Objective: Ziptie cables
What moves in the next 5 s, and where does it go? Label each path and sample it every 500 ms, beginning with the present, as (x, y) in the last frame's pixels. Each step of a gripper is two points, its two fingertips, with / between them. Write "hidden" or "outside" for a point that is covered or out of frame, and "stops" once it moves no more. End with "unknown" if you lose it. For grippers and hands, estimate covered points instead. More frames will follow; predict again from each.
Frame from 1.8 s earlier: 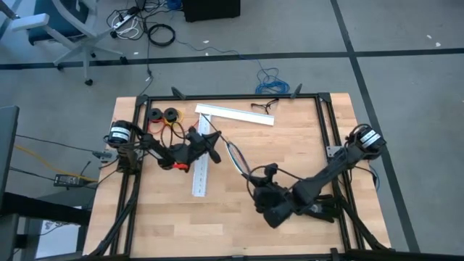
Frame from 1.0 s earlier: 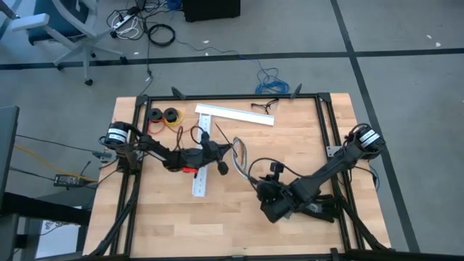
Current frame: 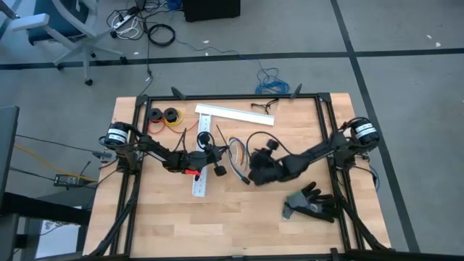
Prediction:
robot's left gripper: (229, 146)/(229, 146) (228, 147)/(228, 147) (232, 154)/(232, 154) (229, 145)/(229, 145) (229, 140)/(229, 141) (229, 140)/(230, 140) (229, 141)/(231, 143) (226, 140)/(230, 146) (209, 136)/(213, 141) (217, 132)/(219, 137) (217, 130)/(218, 132)
robot's right gripper: (252, 153)/(254, 149) (235, 136)/(236, 132) (237, 139)/(236, 136) (232, 146)/(231, 142) (228, 138)/(228, 134) (224, 140)/(224, 139) (225, 138)/(225, 138) (227, 134)/(227, 134) (226, 139)/(226, 138) stops

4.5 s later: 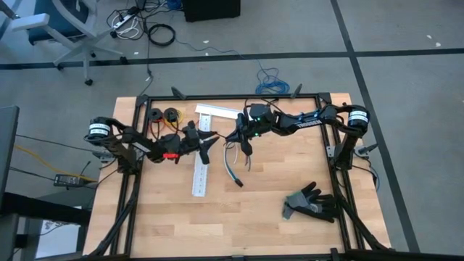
multicolored wire bundle: (236, 158) (236, 158) (236, 158) (236, 157) (236, 157) (233, 153) (228, 150) stops
black zip tie: (223, 136) (223, 136) (223, 136) (223, 136) (223, 135) (223, 133) (223, 130) stops
robot's left gripper: (217, 132)/(219, 137) (217, 131)/(218, 132) (219, 136)/(220, 138) (217, 131)/(219, 134) (217, 130)/(218, 132) (217, 129)/(217, 129) (215, 126)/(215, 126) (219, 124)/(219, 124) stops
robot's right gripper: (226, 139)/(226, 139) (226, 140)/(226, 139) (226, 138)/(226, 138) (226, 139)/(225, 139) (226, 139)/(225, 139) (225, 136)/(226, 133) (225, 134)/(226, 128) (225, 132)/(226, 128) (226, 129)/(226, 129) (227, 130)/(227, 130) (225, 130)/(226, 125)

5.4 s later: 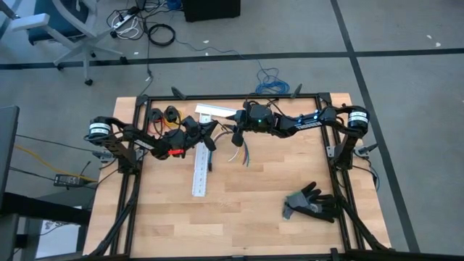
robot's left gripper: (218, 121)/(218, 121) (217, 121)/(217, 121) (218, 120)/(218, 120) (218, 120)/(218, 120) (218, 120)/(218, 120) (218, 118)/(218, 118) (217, 119)/(217, 119) (220, 118)/(220, 118) (223, 119)/(223, 119) (223, 117)/(223, 117) (221, 111)/(221, 111)
robot's right gripper: (223, 124)/(225, 119) (223, 129)/(224, 123) (223, 131)/(225, 126) (223, 129)/(225, 124) (224, 127)/(224, 127) (226, 130)/(226, 130) (224, 130)/(225, 127) (223, 130)/(224, 125) (226, 128)/(226, 128) (226, 130)/(226, 130) (227, 133)/(227, 133)

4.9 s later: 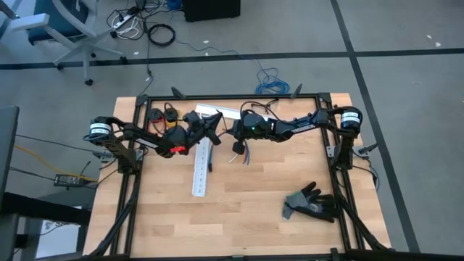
robot's left gripper: (221, 113)/(221, 113) (221, 112)/(221, 112) (220, 115)/(220, 115) (221, 116)/(221, 116) (225, 116)/(225, 116) (227, 115)/(227, 115) (227, 114)/(227, 114) (228, 115)/(228, 115) (229, 118)/(229, 118) (233, 118)/(233, 118) (232, 112)/(232, 112)

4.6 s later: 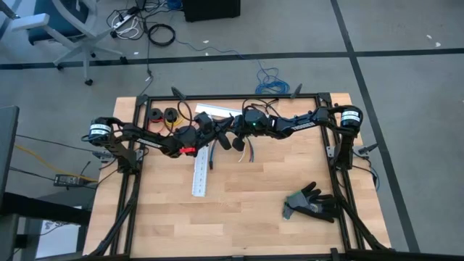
black zip tie: (232, 123) (230, 119) (230, 117) (237, 119) stops
robot's left gripper: (233, 117)/(233, 117) (231, 111)/(231, 111) (224, 102)/(224, 102) (221, 97)/(221, 97) (224, 118)/(224, 118) (229, 139)/(230, 139) (234, 146)/(234, 146) (222, 136)/(222, 136) (217, 132)/(217, 132) (221, 132)/(222, 132) (221, 123)/(221, 123)
robot's right gripper: (227, 128)/(227, 128) (230, 131)/(230, 131) (233, 133)/(233, 133) (240, 139)/(240, 139) (236, 140)/(237, 137) (244, 127)/(246, 122) (278, 129)/(281, 125) (271, 145)/(273, 141) (265, 142)/(267, 138) stops

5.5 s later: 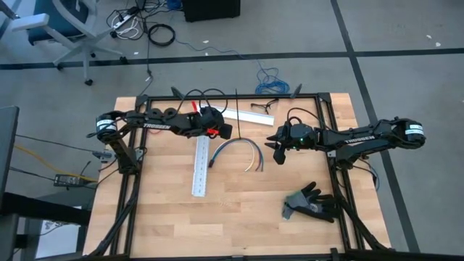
white slotted cable duct: (202, 155) (202, 155) (201, 154) (200, 147) (202, 145) (200, 145) (195, 148) (198, 152) stops
robot's left gripper: (218, 124)/(223, 126) (210, 121)/(215, 122) (212, 127)/(215, 128) (229, 129)/(229, 130) (232, 133)/(233, 134) (231, 130)/(234, 137) (218, 129)/(223, 134) (211, 126)/(218, 129) (228, 130)/(232, 136) (228, 136)/(231, 143) (227, 142)/(229, 148)
robot's right gripper: (265, 143)/(266, 139) (265, 143)/(266, 139) (265, 143)/(266, 139) (265, 143)/(266, 139) (265, 143)/(266, 139) (265, 143)/(266, 138) (264, 142)/(266, 138) (263, 142)/(265, 137) (259, 143)/(260, 138) (238, 142)/(237, 137) (230, 133)/(229, 128)

